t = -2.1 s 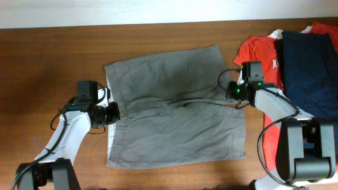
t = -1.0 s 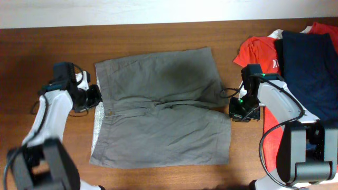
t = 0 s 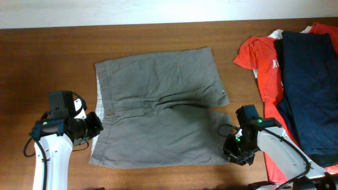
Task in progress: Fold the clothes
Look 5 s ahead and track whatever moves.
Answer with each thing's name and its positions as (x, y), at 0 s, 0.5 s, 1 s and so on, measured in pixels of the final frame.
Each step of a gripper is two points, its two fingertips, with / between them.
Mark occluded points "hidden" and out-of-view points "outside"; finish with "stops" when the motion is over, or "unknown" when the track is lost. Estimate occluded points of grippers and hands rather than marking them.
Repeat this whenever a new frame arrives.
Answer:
robot's left gripper: (97, 129)/(99, 128) (97, 128)/(99, 127) (96, 130)/(101, 126) (96, 130)/(101, 126) (95, 135)/(101, 131) (95, 134)/(101, 130) (96, 139)/(102, 135) (97, 162)/(108, 152) (93, 167)/(104, 153) (87, 174)/(94, 159) (93, 167)/(100, 155)
robot's right gripper: (223, 157)/(229, 160) (218, 160)/(227, 167) (217, 159)/(223, 164) (227, 159)/(230, 161) (221, 157)/(233, 166) (220, 157)/(228, 164) (221, 161)/(221, 161) stops

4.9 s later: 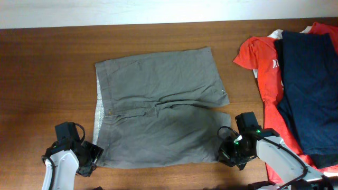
grey shorts: (161, 110) (162, 109) (161, 97) (161, 85) (161, 81) (161, 80) (161, 80) (162, 82) (166, 98) stops
robot's left gripper: (93, 168)/(100, 155) (100, 157)/(100, 157) (84, 114)/(84, 114) (87, 70)/(87, 70) (96, 71)/(96, 71) (92, 49)/(103, 44) (126, 80)/(126, 80) (125, 91)/(125, 91) (124, 105)/(124, 105) (125, 73)/(125, 73) (123, 75)/(123, 75)
robot's right gripper: (218, 159)/(219, 160) (220, 157)/(220, 157) (233, 101)/(234, 101) (224, 64)/(224, 64) (215, 54)/(215, 54) (207, 47)/(230, 50) (216, 95)/(217, 95) (218, 105)/(219, 105) (228, 117)/(228, 117) (219, 73)/(219, 74) (210, 72)/(212, 72)

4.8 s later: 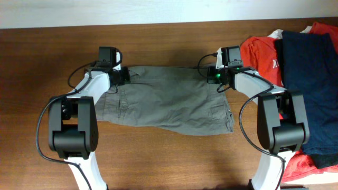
grey shorts: (166, 99) (166, 99) (166, 99) (166, 99) (166, 99) (166, 99) (166, 99) (161, 96) (154, 93) (148, 89) (144, 90)
robot's left gripper: (124, 77)/(124, 77) (119, 67)/(119, 67) (119, 82)/(119, 82) (100, 74)/(112, 72) (87, 89)/(107, 88) (94, 91)/(109, 91) (101, 93)/(110, 93) (105, 90)/(106, 90) (105, 64)/(106, 64) (104, 69)/(105, 69) (102, 68)/(103, 67)
robot's right gripper: (210, 75)/(212, 75) (194, 65)/(194, 65) (199, 69)/(202, 68) (202, 50)/(228, 49) (202, 49)/(228, 49) (202, 50)/(228, 49) (202, 50)/(228, 49) (202, 50)/(228, 49) (195, 67)/(197, 67) (147, 113)/(147, 113) (155, 85)/(155, 85)

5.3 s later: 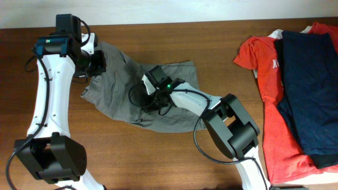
grey shorts: (144, 91) (144, 92) (144, 92) (145, 93) (153, 98) (157, 102) (157, 103) (157, 103) (157, 101) (156, 100) (142, 89)
robot's left gripper: (102, 70)/(103, 69) (102, 70)/(103, 70) (101, 70)/(102, 70) (113, 67)/(114, 66) (145, 70)/(145, 70) (147, 76)/(162, 75) (161, 91)/(161, 91) (173, 115)/(173, 115) (172, 111)/(172, 111) (143, 123)/(143, 123) (114, 80)/(114, 80)
robot's right gripper: (142, 108)/(142, 108) (141, 85)/(141, 85) (198, 89)/(199, 89) (187, 110)/(187, 110) (184, 113)/(184, 113) (208, 83)/(208, 83) (191, 73)/(191, 73) (185, 85)/(185, 85) (200, 57)/(207, 58) (213, 52)/(234, 59) (213, 52)/(234, 59)

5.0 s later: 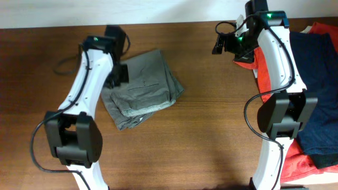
grey shorts: (140, 89) (140, 89) (140, 89) (140, 89) (140, 89) (140, 89) (132, 76) (99, 60) (68, 64) (66, 64) (64, 65)
robot's left gripper: (116, 86)/(116, 86) (133, 117)/(133, 117) (167, 90)/(167, 90) (144, 81)/(144, 81) (105, 118)/(127, 105) (118, 122)/(130, 113) (123, 96)/(124, 96) (69, 75)/(70, 75) (21, 86)/(39, 82) (40, 99)/(40, 99) (46, 94)/(46, 94)

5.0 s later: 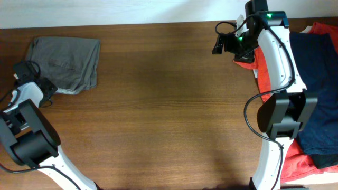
robot's left gripper: (46, 94)/(46, 94) (33, 50)/(35, 49) (48, 57)/(74, 43) stops
robot's right gripper: (213, 52)/(234, 59) (213, 52)/(234, 59) (213, 52)/(234, 59) (213, 52)/(234, 59) (259, 42)/(293, 41) (269, 173)/(304, 158) (246, 122)/(276, 113) (244, 111)/(272, 111) (235, 116)/(263, 112) (240, 115)/(268, 114) (242, 114)/(269, 115)

